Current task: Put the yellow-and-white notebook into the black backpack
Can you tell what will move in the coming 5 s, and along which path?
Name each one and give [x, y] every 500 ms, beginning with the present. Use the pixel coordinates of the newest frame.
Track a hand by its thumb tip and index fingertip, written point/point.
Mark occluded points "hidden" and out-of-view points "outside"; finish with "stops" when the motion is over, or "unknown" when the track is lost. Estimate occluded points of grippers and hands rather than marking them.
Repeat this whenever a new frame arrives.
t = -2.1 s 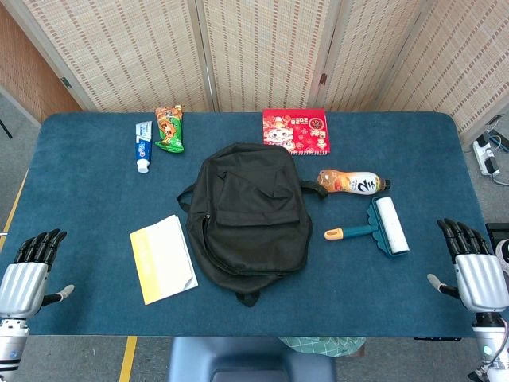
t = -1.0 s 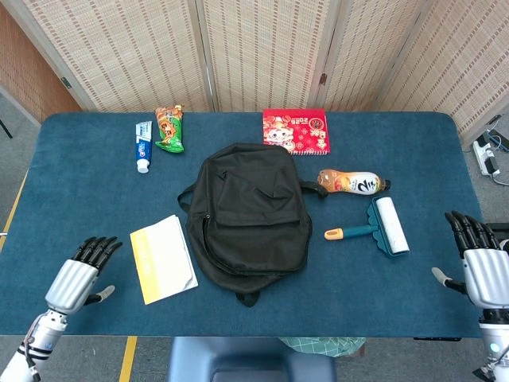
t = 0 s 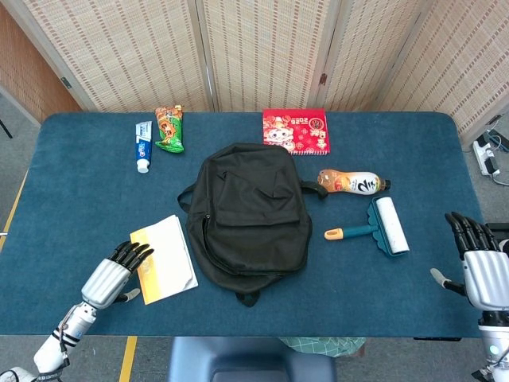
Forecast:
yellow-and-white notebook: [164, 259] [164, 259] [165, 258] [166, 257] [169, 249] [169, 248] [170, 247] [170, 245] [167, 246] [161, 251] [157, 248]
left robot hand: [138, 290]/[154, 251] [140, 290]/[156, 251] [143, 289]/[158, 250] [146, 287]/[161, 249] [150, 276]/[164, 249] [152, 274]/[168, 246] [155, 274]/[167, 252] [157, 273]/[164, 259] [153, 272]/[157, 260] [139, 270]/[144, 256] [133, 268]/[138, 254]
right robot hand: [432, 270]/[446, 214] [432, 271]/[447, 215] [434, 272]/[448, 217] [435, 273]/[449, 217] [436, 274]/[452, 219] [437, 275]/[454, 220] [437, 275]/[453, 220] [437, 275]/[453, 220] [426, 275]/[439, 220] [375, 276]/[369, 231] [304, 274]/[289, 238]

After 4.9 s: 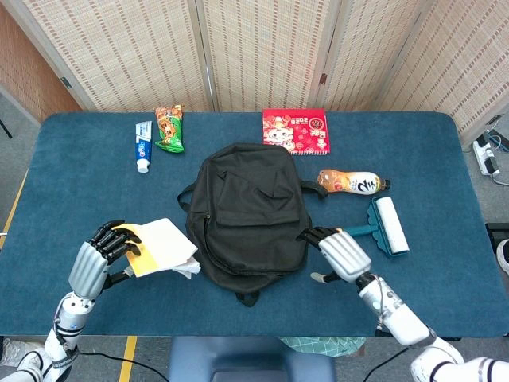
yellow-and-white notebook: [158, 248] [154, 247] [155, 247] [181, 257] [206, 258] [226, 257] [229, 250] [223, 238] [216, 225] [217, 218] [220, 214]
black backpack: [249, 218] [249, 218] [247, 219] [240, 218] [231, 217] [224, 217] stops
left robot hand: [134, 268]/[139, 255] [128, 268]/[134, 253] [128, 268]/[134, 254] [150, 275]/[158, 261] [174, 277]/[183, 263] [199, 273]/[206, 261] [203, 267]/[210, 256] [199, 255]/[205, 246] [195, 241]/[199, 234] [198, 235]/[199, 229] [204, 229]/[203, 225]
right robot hand: [312, 275]/[297, 238] [274, 270]/[257, 240] [256, 253]/[246, 240] [234, 216]/[226, 204] [217, 195]/[211, 183] [208, 189]/[203, 177] [204, 188]/[199, 176] stops

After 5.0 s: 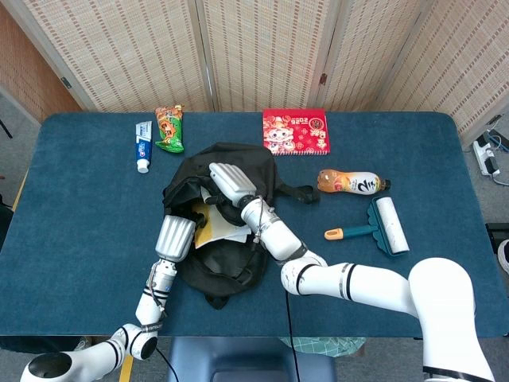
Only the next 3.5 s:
yellow-and-white notebook: [220, 214] [219, 215] [221, 223] [222, 228] [222, 229] [222, 231] hidden hidden
left robot hand: [204, 229]/[203, 225] [202, 225]/[204, 213] [196, 247]/[200, 198] [196, 251]/[196, 203] [171, 257]/[164, 204] [148, 263]/[139, 210] [136, 260]/[126, 208] [107, 257]/[93, 210]
right robot hand: [201, 188]/[197, 177] [204, 187]/[200, 175] [209, 185]/[204, 174] [213, 184]/[208, 173] [217, 193]/[210, 173] [219, 229]/[202, 173] [240, 232]/[227, 173] [322, 219]/[313, 188]

